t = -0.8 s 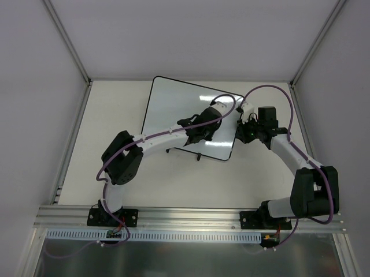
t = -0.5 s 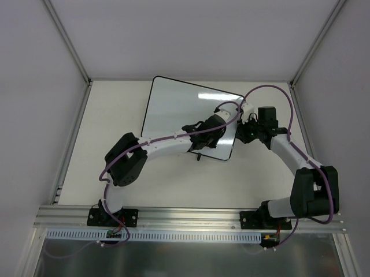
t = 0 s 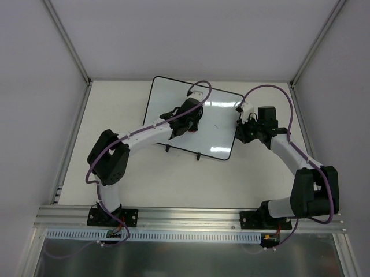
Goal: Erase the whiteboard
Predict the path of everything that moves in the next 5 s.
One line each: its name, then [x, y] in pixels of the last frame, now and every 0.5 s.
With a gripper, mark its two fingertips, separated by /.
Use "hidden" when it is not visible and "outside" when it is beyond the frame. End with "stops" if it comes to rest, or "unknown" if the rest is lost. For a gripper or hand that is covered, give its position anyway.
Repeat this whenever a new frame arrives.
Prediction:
red eraser: [193, 125] hidden hidden hidden hidden hidden hidden [117, 145] [118, 143] stops
robot's left gripper: [191, 122]/[195, 123] [196, 118]/[200, 119] [217, 129]/[220, 132] [208, 125]/[211, 127] [181, 113]/[185, 114] [167, 110]/[172, 111] [134, 124]/[138, 124] [113, 146]/[117, 144] [112, 140]/[119, 137] [104, 136]/[122, 127] [64, 90]/[91, 81]
robot's right gripper: [236, 136]/[236, 136] [235, 136]/[236, 136] [236, 137]/[236, 137] [234, 137]/[234, 137] [234, 137]/[234, 137] [233, 138]/[237, 136] [238, 132]/[255, 126] [250, 130]/[271, 128] [255, 134]/[277, 133] [263, 128]/[287, 128] [301, 96]/[334, 100]

